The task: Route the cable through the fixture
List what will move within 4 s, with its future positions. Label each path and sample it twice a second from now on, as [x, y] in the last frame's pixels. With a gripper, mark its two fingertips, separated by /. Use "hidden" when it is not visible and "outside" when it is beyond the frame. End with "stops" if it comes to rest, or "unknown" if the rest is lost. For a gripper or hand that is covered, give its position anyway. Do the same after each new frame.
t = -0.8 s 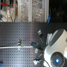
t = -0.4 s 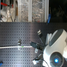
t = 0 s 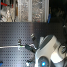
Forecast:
robot's right gripper: [39, 49]/[39, 48] [36, 49]/[36, 48] [35, 46]/[35, 45] [34, 47]/[34, 46] [34, 46]/[34, 45] [32, 46]/[33, 45] [34, 47]/[34, 46] [34, 47]/[34, 47] [34, 47]/[34, 47]

